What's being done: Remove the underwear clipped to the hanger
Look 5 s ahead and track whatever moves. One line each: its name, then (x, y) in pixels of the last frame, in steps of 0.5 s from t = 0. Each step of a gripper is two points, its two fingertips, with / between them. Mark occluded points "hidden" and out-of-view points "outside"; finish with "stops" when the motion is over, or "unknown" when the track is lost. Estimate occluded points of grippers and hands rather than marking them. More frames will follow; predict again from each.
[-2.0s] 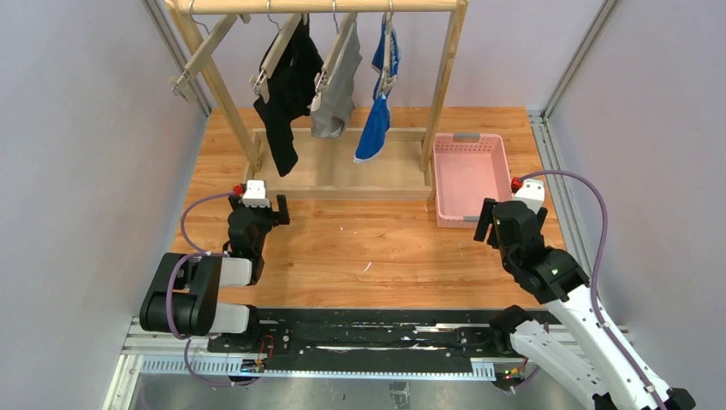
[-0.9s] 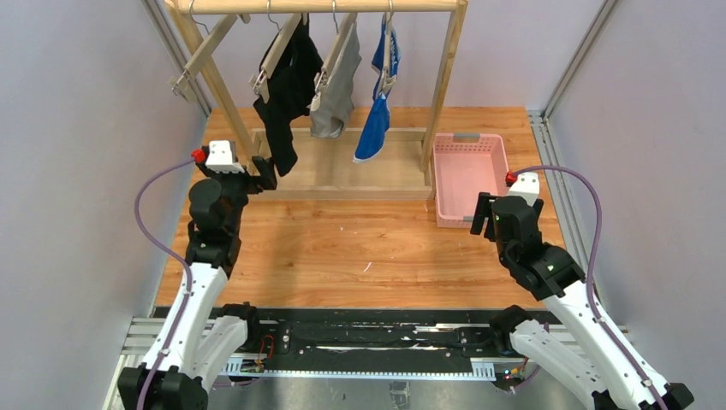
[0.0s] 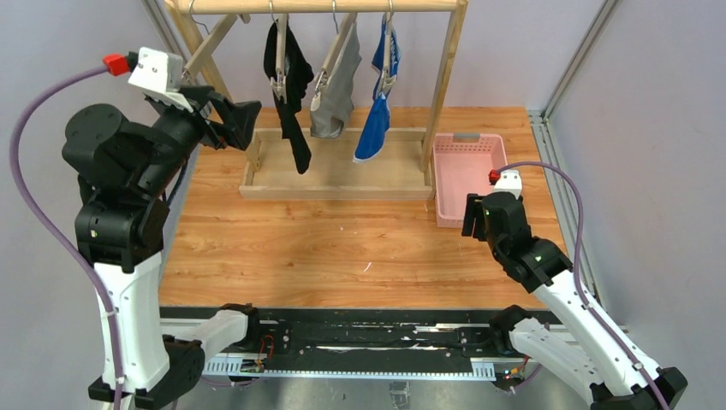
black underwear: (290, 91) (297, 102) (295, 102) (295, 101) (294, 93) (292, 84) (289, 86) (287, 80) (282, 94) (285, 147) (294, 206)
wooden clip hanger: (280, 53) (286, 53) (285, 52) (284, 52) (283, 53) (278, 50) (274, 51) (264, 48) (265, 61) (279, 110) (283, 172)
robot's left gripper: (217, 86)/(262, 99) (258, 45)/(295, 56) (262, 43)/(297, 48) (262, 45)/(297, 47) (267, 47)/(287, 48) (274, 56)/(283, 57) (275, 56)/(276, 56) (265, 48)/(266, 48) (265, 71)/(266, 71) (275, 126)/(276, 127) (281, 186)/(282, 187)
robot's right gripper: (468, 215)/(495, 216) (468, 214)/(493, 214) (467, 212)/(492, 212) (469, 213)/(493, 213) (469, 213)/(492, 213) (468, 213)/(491, 213) (468, 214)/(490, 213) (466, 216)/(488, 216) (462, 214)/(484, 213) (458, 206)/(481, 205) (442, 196)/(464, 193)

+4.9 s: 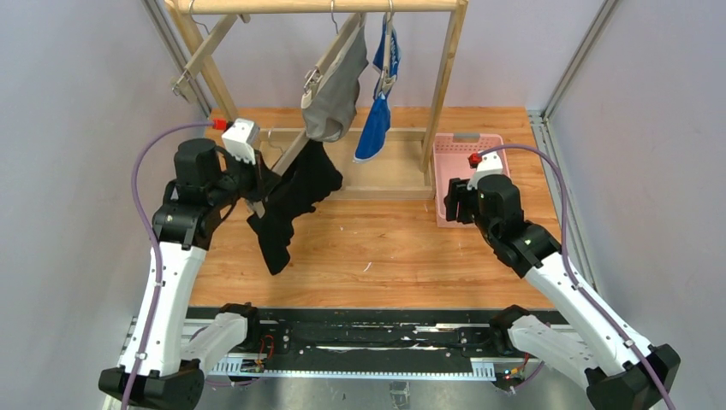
black underwear: (293, 202) (304, 238) (327, 236) (341, 230) (347, 234) (348, 233) (349, 231) (351, 226) (347, 228) (311, 246) (311, 241)
wooden clip hanger: (279, 168) (308, 205) (328, 204) (340, 198) (344, 199) (344, 198) (344, 197) (345, 194) (346, 192) (346, 187) (348, 171)
robot's left gripper: (278, 176)/(279, 176) (302, 225)/(303, 225) (314, 213)/(314, 214) (321, 210)/(321, 211) (323, 211)/(323, 212) (324, 208)/(324, 209) (324, 208)/(324, 209) (324, 204)/(324, 205) (324, 203)/(324, 204) (326, 200)/(326, 201) (325, 185)/(325, 186)
robot's right gripper: (446, 199)/(468, 196) (421, 186)/(442, 181) (403, 178)/(426, 167) (389, 191)/(403, 167) (386, 189)/(394, 170) (387, 188)/(393, 172) (389, 182)/(392, 174) (388, 191)/(394, 169) (385, 184)/(386, 172) (388, 183)/(388, 165) (402, 181)/(413, 159)

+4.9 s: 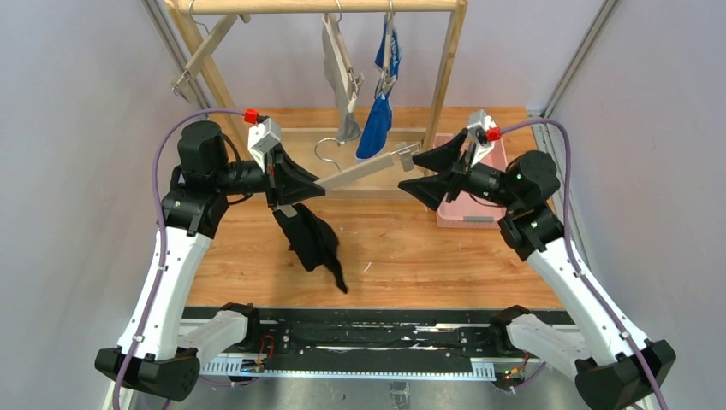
black underwear: (311, 242) (310, 227) (344, 238) (339, 230) (349, 227) (354, 230) (355, 227) (363, 227) (365, 231) stops
wooden clip hanger: (347, 174) (353, 149) (368, 153) (378, 152) (383, 146) (385, 144) (387, 144) (393, 145) (400, 147) stops
robot's left gripper: (325, 189)/(325, 190) (331, 164)/(331, 165) (353, 174)/(354, 174) (361, 170)/(361, 171) (363, 163)/(364, 164) (366, 165)/(366, 165) (365, 163)/(367, 168) (349, 167)/(355, 182) (347, 173)/(354, 190) (356, 182)/(359, 191) (353, 179)/(356, 199)
robot's right gripper: (400, 181)/(410, 158) (396, 172)/(405, 157) (392, 155)/(400, 136) (387, 150)/(394, 130) (385, 140)/(386, 134) (382, 143)/(384, 133) (382, 139)/(383, 136) (385, 142)/(386, 139) (394, 145)/(394, 142) stops

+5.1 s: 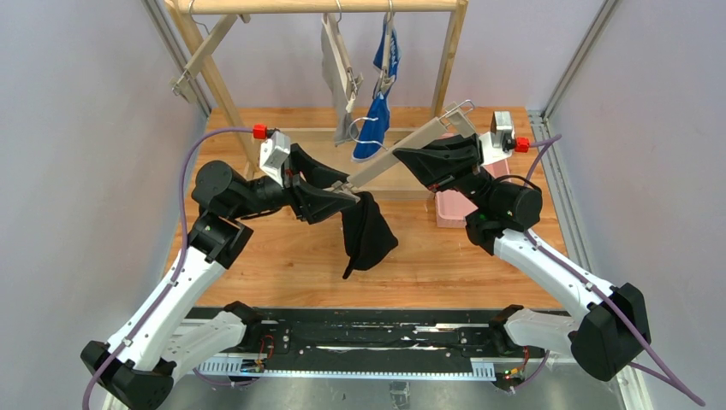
black underwear: (368, 232) (371, 237) (371, 265) (371, 265) stops
wooden clip hanger: (405, 147) (407, 148) (408, 149) (407, 151) (403, 150) (398, 149) (397, 150) (378, 150) (294, 155) (266, 165) (283, 152)
robot's left gripper: (352, 180)/(356, 199) (353, 182)/(356, 198) (358, 182)/(359, 196) (358, 176)/(358, 184) (362, 180)/(362, 187) (364, 184)/(364, 185) (364, 186)/(364, 187) (351, 178)/(351, 179) (274, 194)/(275, 195) (253, 204)/(254, 204) (274, 179)/(275, 179)
robot's right gripper: (396, 146)/(396, 143) (398, 147)/(398, 144) (400, 148)/(400, 145) (399, 151)/(399, 148) (394, 150)/(394, 147) (389, 148)/(389, 145) (388, 159)/(387, 136) (384, 167)/(385, 137) (372, 198)/(392, 176) (372, 267)/(389, 242) (369, 284)/(384, 260)

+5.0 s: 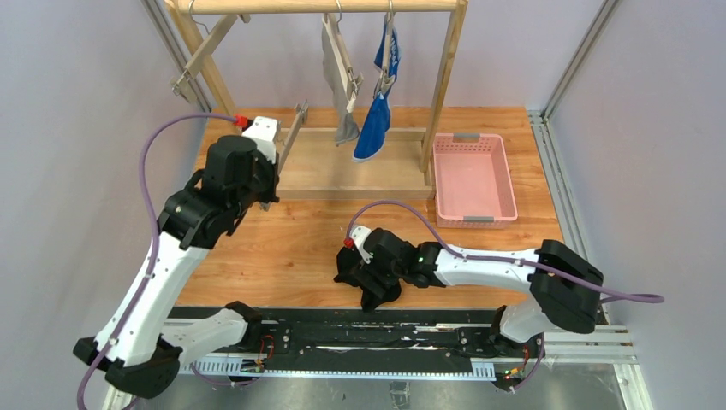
black underwear: (370, 271) (379, 262) (425, 196) (481, 176) (476, 188) (470, 194) stops
wooden clip hanger: (285, 151) (276, 101) (271, 74) (259, 62) (245, 54) stops
robot's left gripper: (275, 177)/(276, 177) (270, 129)/(272, 129) (264, 105)/(265, 105) (254, 94)/(255, 94) (241, 76)/(242, 76) (246, 67)/(247, 67) (244, 61)/(245, 61) (249, 62)/(253, 63) (219, 71)/(235, 71) (175, 79)/(198, 80) (268, 55)/(284, 60)
robot's right gripper: (369, 285)/(384, 261) (382, 275)/(384, 274) (437, 193)/(440, 192) (498, 171)/(501, 171) (488, 185)/(490, 184) (480, 194)/(482, 194) (477, 200)/(479, 200) (476, 201)/(478, 201) (467, 199)/(486, 199) (477, 181)/(498, 181) (479, 172)/(501, 172)

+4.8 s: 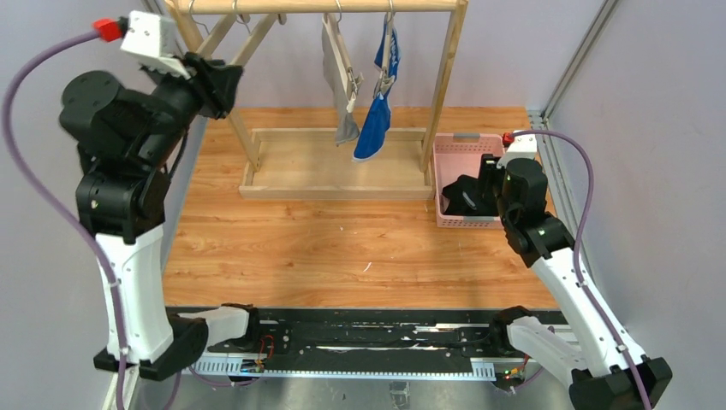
wooden clip hanger: (248, 50) hidden (227, 51) (234, 51) (239, 51) (237, 51) (236, 51) (239, 51) (242, 50) (244, 50) (250, 50)
grey underwear: (340, 86) (340, 86) (340, 86) (341, 84) (330, 75) (342, 76) (331, 72) (319, 89) (311, 120) (285, 178) (302, 238)
wooden clip hanger: (343, 54) (343, 54) (343, 54) (343, 53) (336, 50) (329, 49) (320, 49) (315, 61) (310, 92) (288, 157) (304, 220)
robot's left gripper: (226, 61)/(243, 65) (311, 38)/(330, 44) (327, 38)/(350, 43) (329, 43)/(353, 45) (324, 51)/(341, 53) (329, 53)/(331, 53) (320, 50)/(322, 51) (312, 66)/(313, 66) (307, 101)/(308, 101) (273, 175)/(274, 176) (299, 229)/(300, 230)
robot's right gripper: (482, 171)/(504, 171) (476, 178)/(499, 177) (474, 184)/(497, 181) (474, 184)/(495, 182) (472, 186)/(493, 184) (471, 188)/(492, 185) (469, 189)/(491, 186) (469, 188)/(490, 186) (465, 188)/(486, 185) (447, 187)/(467, 182) (421, 193)/(436, 180)

